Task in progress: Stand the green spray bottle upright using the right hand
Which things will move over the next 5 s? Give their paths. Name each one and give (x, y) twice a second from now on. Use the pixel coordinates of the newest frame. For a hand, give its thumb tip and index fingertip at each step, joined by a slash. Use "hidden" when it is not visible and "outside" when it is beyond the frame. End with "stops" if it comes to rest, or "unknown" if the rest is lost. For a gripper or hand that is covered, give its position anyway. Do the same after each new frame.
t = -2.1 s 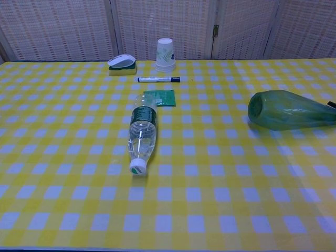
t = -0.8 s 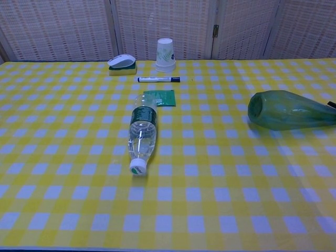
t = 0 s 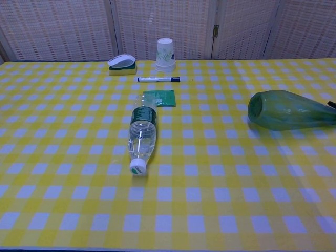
green spray bottle: (295, 111) (290, 110) (283, 111) (278, 111) (275, 111) (275, 110) (276, 110) (300, 108) (312, 98) (311, 102) (312, 101)
right robot hand: outside outside (331, 120)/(306, 100) (299, 105)/(281, 85) (276, 106)/(255, 78) (257, 116)/(229, 76) (251, 123)/(227, 85) (297, 124)/(272, 90) (335, 120)/(326, 86) outside outside

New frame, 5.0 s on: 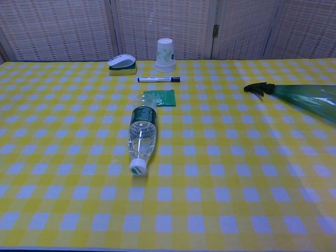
green spray bottle: (312, 101) (311, 102) (313, 100) (312, 100) (307, 93) (290, 67) (280, 57) (273, 71) (275, 74) (285, 76) (287, 77)
right robot hand: outside (312, 88)/(306, 60) (304, 101)/(296, 77) (299, 101)/(289, 86) (288, 91)/(284, 78) (265, 57)/(265, 40) (271, 36)/(276, 19) (271, 53)/(278, 35) (275, 58)/(282, 32) (293, 64)/(303, 28) outside

